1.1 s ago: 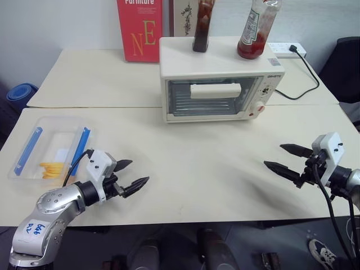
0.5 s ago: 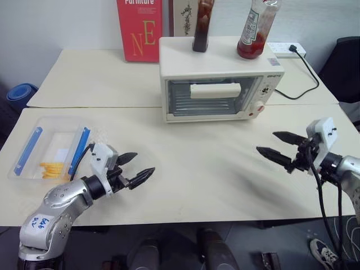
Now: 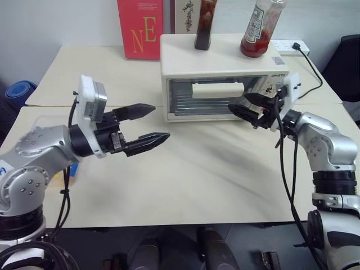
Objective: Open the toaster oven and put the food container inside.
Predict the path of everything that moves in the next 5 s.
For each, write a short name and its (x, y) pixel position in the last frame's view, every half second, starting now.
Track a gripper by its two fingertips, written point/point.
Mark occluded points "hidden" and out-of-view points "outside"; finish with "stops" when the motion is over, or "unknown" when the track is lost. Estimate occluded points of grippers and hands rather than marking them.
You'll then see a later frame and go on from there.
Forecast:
glass oven door with white handle: (209, 98) (208, 102) (207, 115) (208, 124) (208, 138) (206, 144) stops
left gripper: (156, 108)/(170, 134) (156, 96)/(172, 120) (165, 80)/(178, 95) (176, 107)/(178, 110) (169, 135)/(173, 137) (150, 149)/(156, 155) (54, 187)/(79, 182) (27, 177)/(42, 168) (28, 161)/(34, 158) (37, 164)/(44, 159) (46, 167)/(53, 160)
right gripper: (244, 94)/(228, 106) (232, 98)/(219, 113) (227, 120)/(218, 136) (232, 134)/(223, 150) (254, 154)/(248, 176) (237, 129)/(240, 160) (205, 124)/(214, 152) (199, 123)/(209, 149) (202, 125)/(209, 150) (203, 125)/(210, 150) (205, 125)/(210, 150)

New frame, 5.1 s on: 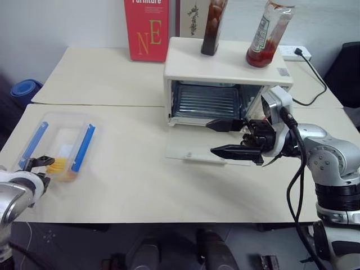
clear container of fries with blue clips: (56, 147) (64, 139) (89, 134) (136, 140) (191, 143) (207, 134) (206, 138) (206, 137) (207, 124) (211, 102) (211, 98)
left gripper: (47, 167)/(55, 160) (56, 154)/(59, 149) (71, 149)/(73, 146) (109, 145)/(110, 143) (159, 137)/(160, 134) (172, 122)/(173, 119) (166, 125)/(167, 122) (167, 148)/(168, 147) (183, 146)/(185, 145) (192, 120)/(193, 118) (172, 118)/(174, 128)
right gripper: (205, 125)/(210, 150) (208, 128)/(214, 157) (222, 128)/(223, 156) (241, 129)/(236, 156) (261, 134)/(248, 158) (266, 140)/(250, 162) (254, 152)/(243, 169) (234, 162)/(230, 169) (223, 145)/(222, 146) (226, 118)/(225, 120) (232, 137)/(230, 139)

